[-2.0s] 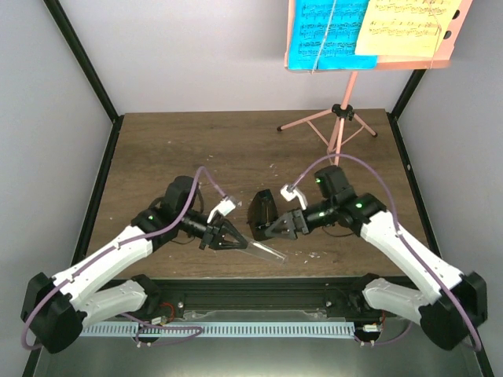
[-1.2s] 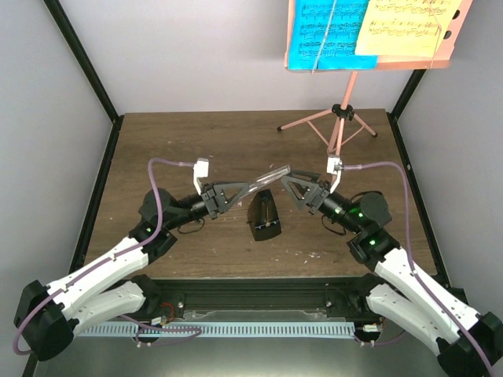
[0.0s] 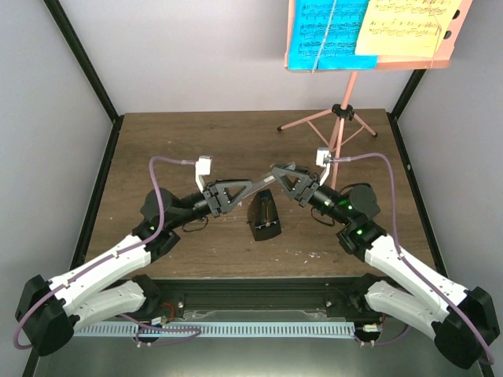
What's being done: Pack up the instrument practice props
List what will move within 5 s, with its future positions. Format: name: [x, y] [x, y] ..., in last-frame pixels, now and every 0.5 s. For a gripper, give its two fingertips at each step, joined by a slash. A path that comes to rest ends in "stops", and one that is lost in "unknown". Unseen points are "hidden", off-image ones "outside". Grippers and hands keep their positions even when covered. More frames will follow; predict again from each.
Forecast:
clear plastic metronome cover: [267, 179] [277, 215] [271, 224] [269, 222] [267, 220] [268, 219] [267, 218] [265, 218] [263, 217] stops
robot's left gripper: [252, 182]/[252, 184] [190, 147]/[208, 149] [171, 152]/[197, 157] stops
robot's right gripper: [274, 169]/[276, 165] [283, 201]/[292, 194] [267, 220]/[281, 213] [263, 216]/[278, 208] [262, 215]/[277, 208] [263, 213]/[279, 207] [262, 212]/[278, 206] [260, 211]/[276, 205] [258, 210]/[274, 205] [256, 210]/[272, 204] [249, 221]/[274, 209]

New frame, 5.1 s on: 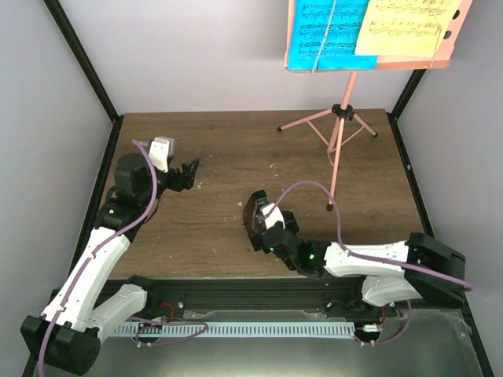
clear plastic metronome cover: [261, 215] [263, 214] [263, 214] [264, 216] [265, 217] [264, 215] [268, 215] [268, 215] [268, 215] [271, 213] [276, 208]
robot's left gripper: [173, 155]/[198, 161] [185, 157]/[209, 167] [251, 190]/[264, 207] [256, 197]/[270, 216] [256, 198]/[265, 210] [246, 194]/[260, 203] [239, 193]/[265, 209] [215, 204]/[239, 206] [221, 207]/[244, 209] [226, 218]/[248, 221] [227, 216]/[250, 223]
robot's right gripper: [250, 227]/[277, 212] [261, 221]/[288, 205] [297, 187]/[321, 186] [296, 197]/[317, 196] [297, 196]/[318, 195] [300, 195]/[322, 195] [309, 194]/[331, 194] [295, 219]/[311, 225] [286, 229]/[296, 232] [279, 219]/[286, 220] [284, 202]/[301, 203]

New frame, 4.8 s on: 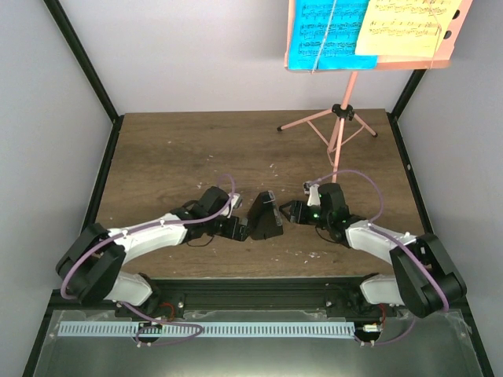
clear plastic metronome cover: [276, 208] [276, 208] [276, 208] [274, 202] [273, 198] [272, 197] [271, 196] [270, 196] [271, 197] [276, 206] [274, 205]
robot's left gripper: [231, 225]/[253, 230] [245, 181]/[264, 199] [262, 190]/[275, 211] [265, 193]/[273, 205] [260, 186]/[268, 195] [260, 186]/[267, 195] [259, 186]/[267, 195] [259, 185]/[266, 194] [258, 184]/[266, 193] [262, 194]/[271, 212] [227, 155]/[247, 179]
robot's right gripper: [280, 208]/[292, 210] [286, 205]/[306, 203] [285, 224]/[299, 211] [285, 231]/[298, 220] [270, 240]/[287, 229] [263, 234]/[282, 218] [260, 233]/[280, 216] [262, 232]/[280, 217] [266, 229]/[281, 218] [274, 222]/[298, 208] [290, 211]/[314, 210]

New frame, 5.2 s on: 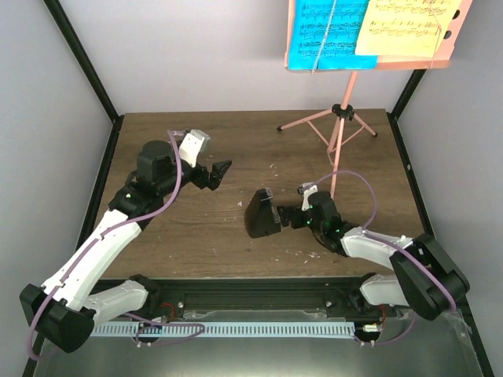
clear plastic metronome cover: [273, 206] [223, 217] [222, 217] [206, 194] [201, 179] [197, 169] stops
black metronome: [262, 214] [218, 222] [217, 222] [201, 198] [195, 184] [192, 175] stops
pink music stand: [355, 79] [355, 79] [355, 79] [355, 79] [355, 79] [355, 79] [355, 79] [355, 79] [350, 84] [334, 97] [307, 111]
blue sheet music: [333, 35] [333, 35] [333, 35] [333, 35] [333, 35] [333, 35] [333, 35] [333, 35] [326, 36] [303, 42] [265, 45]
yellow sheet music: [404, 27] [404, 27] [404, 27] [404, 27] [404, 27] [404, 27] [404, 27] [403, 27] [400, 29] [383, 38] [348, 47]
robot's left gripper: [205, 145]/[231, 162] [185, 145]/[216, 157] [176, 142]/[209, 153] [174, 142]/[206, 152] [168, 143]/[202, 153] [163, 142]/[197, 151] [171, 144]/[204, 154] stops
robot's right gripper: [277, 209]/[300, 204] [229, 230]/[247, 218] [222, 240]/[234, 228] [202, 211]/[219, 203] [191, 196]/[214, 184] [277, 169]/[304, 164] [322, 154]/[345, 160] [327, 142]/[340, 143] [332, 144]/[336, 144] [310, 161]/[313, 161] [273, 172]/[276, 172]

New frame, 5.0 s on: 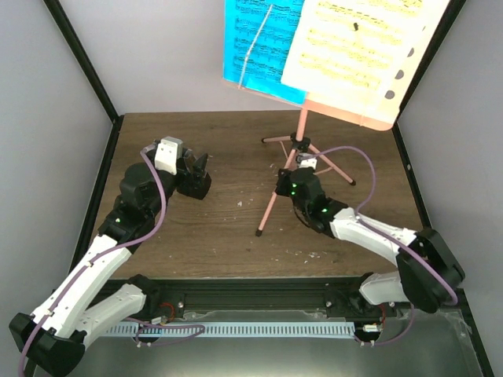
pink music stand: [309, 111] [281, 113] stops
blue sheet music: [267, 46] [235, 45] stops
yellow sheet music: [351, 47] [307, 46] stops
robot's left gripper: [175, 145]/[207, 155] [175, 145]/[207, 155] [177, 144]/[209, 154] [179, 145]/[209, 152] [174, 146]/[204, 154] [174, 147]/[204, 155] [174, 148]/[204, 155] [174, 148]/[204, 155] [178, 148]/[207, 156] [234, 173]/[250, 181] [251, 171]/[263, 175]
robot's right gripper: [279, 171]/[283, 172] [243, 176]/[258, 180] [256, 180]/[280, 185] [290, 167]/[309, 173] [286, 169]/[295, 182] [274, 156]/[284, 164] [271, 159]/[282, 162] [275, 160]/[284, 159] [277, 158]/[284, 156] [285, 168]/[308, 161] [295, 183]/[318, 179]

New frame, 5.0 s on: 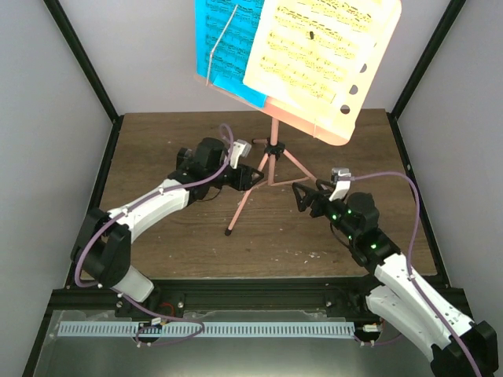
pink music stand: [281, 113] [281, 113] [278, 124] stops
blue sheet music: [235, 45] [236, 45] [227, 54] stops
yellow sheet music: [307, 46] [308, 46] [311, 56] [311, 57] [311, 57] [310, 57] [309, 57] [310, 57] stops
robot's left gripper: [252, 171]/[263, 175] [259, 175]/[262, 177] [258, 187]/[261, 189] [251, 185]/[267, 194] [252, 180]/[263, 185] [254, 185]/[261, 190] [247, 181]/[258, 188] [206, 128]/[224, 142] [231, 97]/[245, 105] [241, 89]/[253, 95] [249, 90]/[256, 94]
robot's right gripper: [294, 184]/[317, 181] [293, 187]/[309, 190] [295, 181]/[304, 195] [289, 171]/[293, 192] [282, 162]/[282, 175] [280, 162]/[280, 173] [284, 160]/[285, 176] [354, 151]/[370, 163] [385, 125]/[406, 119] [310, 110]/[327, 98] [308, 93]/[324, 85]

